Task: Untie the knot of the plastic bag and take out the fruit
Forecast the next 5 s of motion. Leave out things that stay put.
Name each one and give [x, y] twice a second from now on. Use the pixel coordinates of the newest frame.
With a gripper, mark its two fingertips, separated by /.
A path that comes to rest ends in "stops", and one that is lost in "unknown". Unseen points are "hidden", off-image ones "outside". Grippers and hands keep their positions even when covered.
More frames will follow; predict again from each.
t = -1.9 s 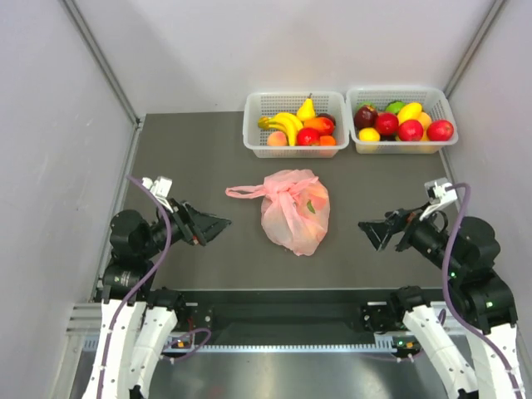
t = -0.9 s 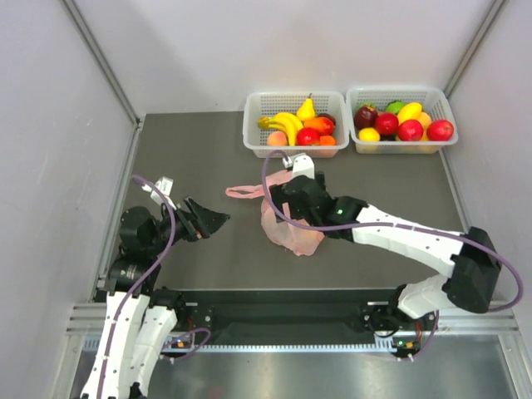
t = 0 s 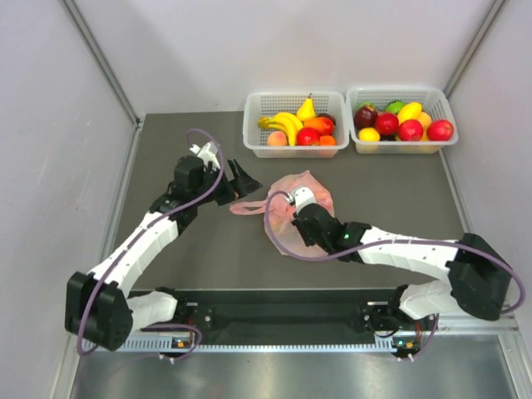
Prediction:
pink plastic bag: [298, 214] [299, 219] [300, 219] [296, 211] [286, 210] [279, 218] [277, 219] [285, 220] [286, 223] stops
green and orange mango: hidden hidden hidden [306, 226] [305, 230] [303, 235] [303, 235] [306, 233] [306, 231] [297, 226] [294, 224]
yellow bell pepper: hidden hidden hidden [282, 224] [281, 231] [280, 238] [279, 238] [286, 238] stops
robot's left gripper: [242, 193]/[260, 185] [268, 194]/[289, 187] [289, 198]/[289, 198] [250, 181]/[250, 181] [237, 207]/[237, 207] [237, 211]/[237, 211] [236, 214]/[236, 214] [233, 222]/[233, 222] [200, 218]/[219, 215] [235, 187]/[257, 194] [277, 178]/[295, 195]
robot's right gripper: [303, 227]/[303, 227] [307, 230]/[307, 230] [310, 226]/[310, 226] [352, 203]/[352, 203] [335, 199]/[363, 194] [299, 209]/[328, 192] [310, 200]/[331, 193] [352, 200]/[354, 200] [357, 208]/[357, 208] [341, 201]/[341, 201] [334, 198]/[334, 198]

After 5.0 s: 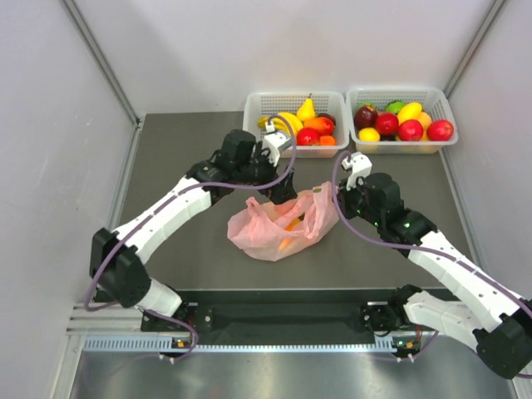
pink plastic bag: [283, 224] [283, 223] [275, 210] [257, 178] [262, 201] [263, 208] [265, 210] [267, 212] [275, 213] [280, 213] [282, 213]
green and orange mango: [294, 224] [293, 224] [293, 223] hidden hidden hidden hidden [281, 214] [289, 215] [295, 215] [297, 213]
yellow bell pepper: [284, 242] [285, 242] [285, 241] hidden hidden hidden hidden hidden hidden hidden [272, 235]
round yellow citrus fruit: hidden [303, 209] [291, 193] [262, 156] hidden hidden hidden hidden [274, 218] stops
robot's left gripper: [277, 178]/[295, 195] [290, 199]/[304, 217] [282, 188]/[282, 188] [254, 125]/[254, 125] [271, 186]/[271, 186] [279, 201]/[279, 201] [289, 198]/[289, 198] [274, 210]/[274, 210] [274, 213]/[274, 213] [280, 215]/[280, 215] [288, 206]/[288, 206]
robot's right gripper: [334, 198]/[334, 198] [332, 197]/[332, 197] [329, 195]/[351, 189] [329, 196]/[354, 191] [320, 202]/[346, 195] [300, 213]/[324, 200] [287, 211]/[316, 204] [343, 199]/[349, 199] [364, 187]/[386, 191] [349, 197]/[375, 193] [349, 221]/[355, 216]

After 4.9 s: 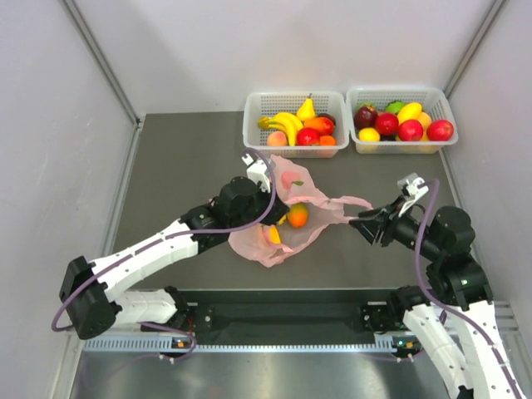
green and orange mango: [297, 214] [297, 213] [298, 214] [295, 213] [294, 211] [293, 209] [310, 221] [326, 198] [318, 142] [310, 116] [304, 117]
yellow bell pepper: [272, 234] [273, 237] [273, 234] [273, 233] [275, 232] [277, 231] [274, 224] stops
robot's left gripper: [287, 208]/[287, 208] [290, 203]/[290, 203] [287, 199]/[287, 199] [283, 201]/[283, 201] [283, 204]/[283, 204] [282, 205]/[282, 205] [272, 198]/[272, 198] [271, 207]/[271, 207] [277, 213]/[277, 213] [278, 214]/[278, 214] [277, 207]/[277, 207]
robot's right gripper: [350, 219]/[358, 213] [311, 243]/[323, 232] [288, 220]/[308, 209] [282, 214]/[303, 208] [284, 211]/[305, 207] [286, 210]/[301, 207] [307, 233]/[321, 227] [325, 208]/[339, 199] [318, 132]/[336, 131] [300, 110]/[315, 110] [301, 114]/[327, 112]

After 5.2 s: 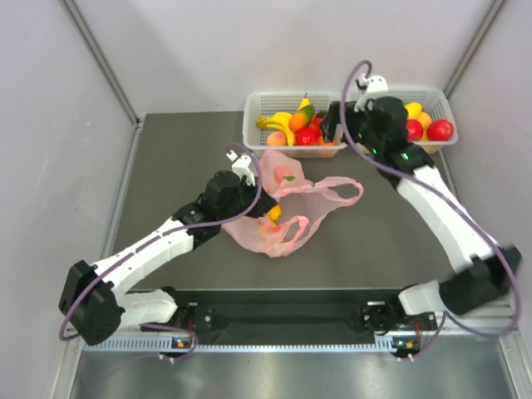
pink plastic bag: [279, 206] [276, 208] [272, 211] [270, 213] [267, 215] [268, 213] [271, 212] [274, 212] stops
yellow bell pepper: [272, 224] [271, 226] [269, 229] [268, 231] [268, 238] [279, 232] [298, 227] [308, 184] [298, 126] [271, 124] [266, 126]
robot's left gripper: [275, 202]/[275, 202] [274, 205]/[274, 205] [272, 210]/[272, 210] [269, 216]/[269, 216] [268, 218]/[268, 218] [267, 218]/[267, 218] [269, 214]/[269, 214] [271, 217]/[271, 217] stops
robot's right gripper: [319, 125]/[349, 121] [309, 236]/[325, 224] [286, 246]/[308, 233] [262, 236]/[287, 224] [255, 240]/[278, 229] [271, 240]/[288, 231] [298, 261]/[310, 247] [291, 186]/[311, 172] [286, 118]/[306, 111] [268, 123]/[285, 116] [270, 122]/[295, 112]

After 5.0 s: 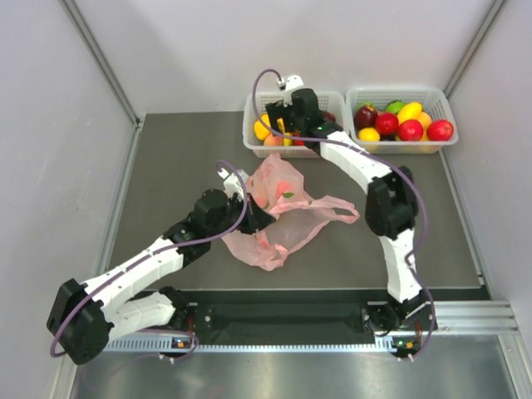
pink plastic bag: [276, 214] [275, 214] [272, 213] [269, 213] [269, 211] [268, 210] [267, 212] [275, 217] [278, 226] [264, 233] [264, 233]
robot's left gripper: [274, 219]/[274, 219] [270, 215]/[270, 215] [272, 215]/[272, 215] [273, 209]/[273, 209] [274, 211]/[274, 211] [273, 210]/[273, 210] [273, 215]/[273, 215] [277, 193]/[277, 193] [285, 195]/[285, 195] [262, 241]/[262, 241] [259, 246]/[259, 246]
robot's right gripper: [273, 123]/[298, 113] [316, 170]/[344, 157] [303, 252]/[309, 244] [272, 234]/[292, 223] [251, 217]/[276, 208] [250, 206]/[264, 201] [283, 216]/[283, 216] [287, 222]/[296, 219] [290, 232]/[299, 230] [291, 234]/[310, 227] [270, 273]/[278, 257]

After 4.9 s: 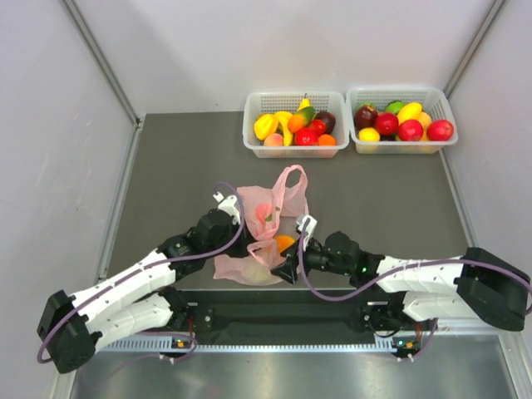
pink plastic bag: [263, 233] [265, 233] [264, 237] [262, 243] [265, 249] [267, 253] stops
yellow-orange mango: [283, 244] [283, 244] [279, 252] [278, 261] [277, 261] [275, 262] [276, 263] [276, 263] [276, 260] [287, 240] [297, 134]
robot's left gripper: [259, 246]/[259, 246] [263, 245]/[263, 245] [253, 224]/[253, 224] [248, 213]/[248, 213] [251, 233]/[251, 233] [251, 239]/[251, 239] [251, 240]/[251, 240] [251, 241]/[251, 241] [251, 241]/[251, 241] [251, 239]/[251, 239] [254, 234]/[254, 234]
robot's right gripper: [270, 270]/[280, 254] [273, 265]/[281, 254] [275, 278]/[275, 278] [272, 331]/[272, 330] [272, 329]/[269, 294] [276, 260]/[284, 250] [270, 253]/[288, 239] [263, 267]/[282, 249] [275, 258]/[287, 246] [288, 257]/[295, 240] [299, 138]/[316, 133]

